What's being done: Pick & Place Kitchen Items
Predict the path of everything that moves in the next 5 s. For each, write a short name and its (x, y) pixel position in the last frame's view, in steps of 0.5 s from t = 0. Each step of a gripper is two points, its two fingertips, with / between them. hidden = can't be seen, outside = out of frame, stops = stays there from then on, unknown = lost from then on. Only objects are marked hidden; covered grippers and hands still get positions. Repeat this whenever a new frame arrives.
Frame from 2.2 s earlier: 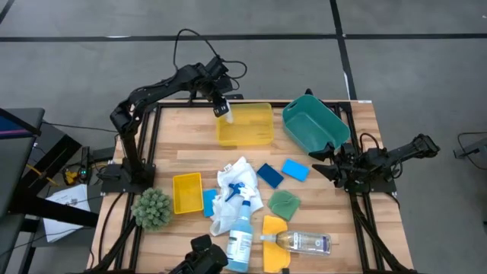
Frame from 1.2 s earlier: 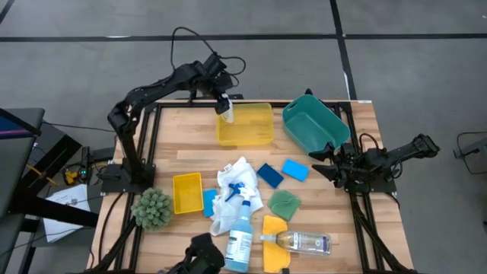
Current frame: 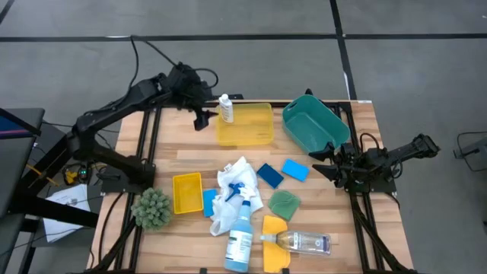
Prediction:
robot's left gripper: (216, 101)/(219, 114) (225, 127)/(224, 142) (226, 139)/(223, 154) (212, 154)/(212, 167) (211, 168)/(212, 179) (214, 177)/(214, 184) (211, 183)/(212, 190) (210, 188)/(210, 194) stops

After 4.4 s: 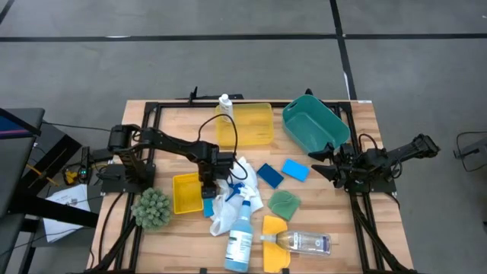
light blue sponge: (211, 202) (211, 202) (211, 202) (211, 204) (211, 205) (210, 204) (209, 203) (211, 195) (209, 184) (211, 173) (204, 178)
robot's left gripper: (209, 187)/(209, 194) (209, 187)/(210, 194) (211, 188)/(211, 195) (211, 190)/(211, 196) (211, 192)/(211, 198) (212, 194)/(212, 195) (211, 193)/(211, 193) (215, 183)/(215, 183) (210, 172)/(210, 172) (213, 158)/(213, 158) (207, 161)/(207, 161)

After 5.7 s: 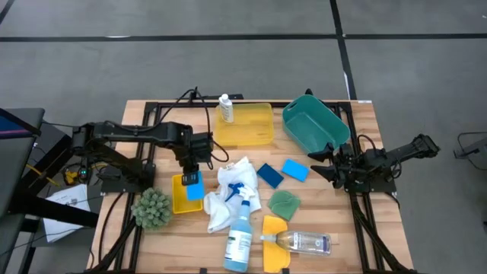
light blue sponge: (195, 186) (193, 190) (190, 193) (188, 195) (187, 194) (189, 193) (192, 191) (187, 190) stops
robot's left gripper: (196, 173)/(196, 173) (189, 181)/(189, 181) (191, 182)/(191, 182) (191, 180)/(191, 180) (188, 181)/(188, 181) (191, 180)/(191, 180) (194, 178)/(194, 178) (190, 178)/(190, 178) stops

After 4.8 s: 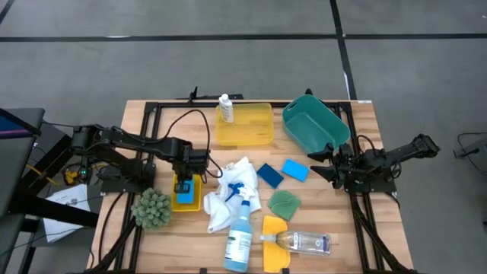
robot's left gripper: (188, 178)/(188, 178) (188, 180)/(188, 180) (188, 180)/(188, 180) (188, 179)/(188, 181) (188, 178)/(188, 182) (192, 178)/(191, 183) (208, 167)/(207, 173) (222, 162)/(221, 168) (241, 165)/(240, 170) (264, 166)/(263, 171) (274, 174)/(271, 182)

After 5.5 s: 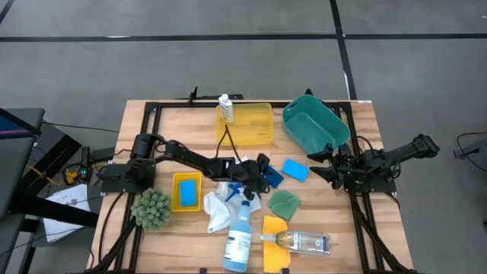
blue spray bottle: (240, 234) (239, 233) (239, 233) (239, 233) (239, 233) (239, 233) (239, 233) (239, 233) (239, 233) (240, 229) (241, 222)
robot's left gripper: (275, 174)/(271, 182) (272, 174)/(268, 181) (273, 172)/(270, 179) (266, 167)/(265, 175) (245, 177)/(244, 185) (230, 186)/(228, 193) (239, 187)/(236, 195) (243, 184)/(237, 198) (247, 183)/(240, 196) (247, 183)/(243, 191) (249, 174)/(246, 182)

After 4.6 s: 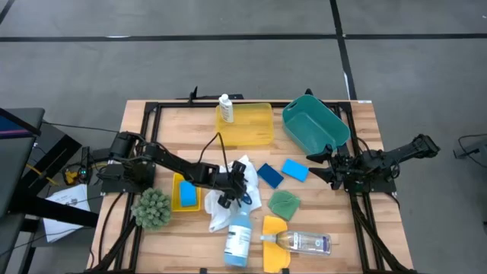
blue spray bottle: (240, 228) (242, 221) (242, 219) (242, 218) (245, 213) (250, 201) (252, 192) (253, 183) (251, 183) (245, 197) (239, 209)
robot's left gripper: (247, 182)/(243, 190) (249, 172)/(247, 180) (249, 170)/(248, 176) (249, 170)/(248, 177) (250, 168)/(249, 174) (253, 154)/(253, 160) (255, 148)/(254, 153) (255, 144)/(255, 147) (254, 146)/(255, 148) (249, 179)/(250, 179) (241, 192)/(242, 192)

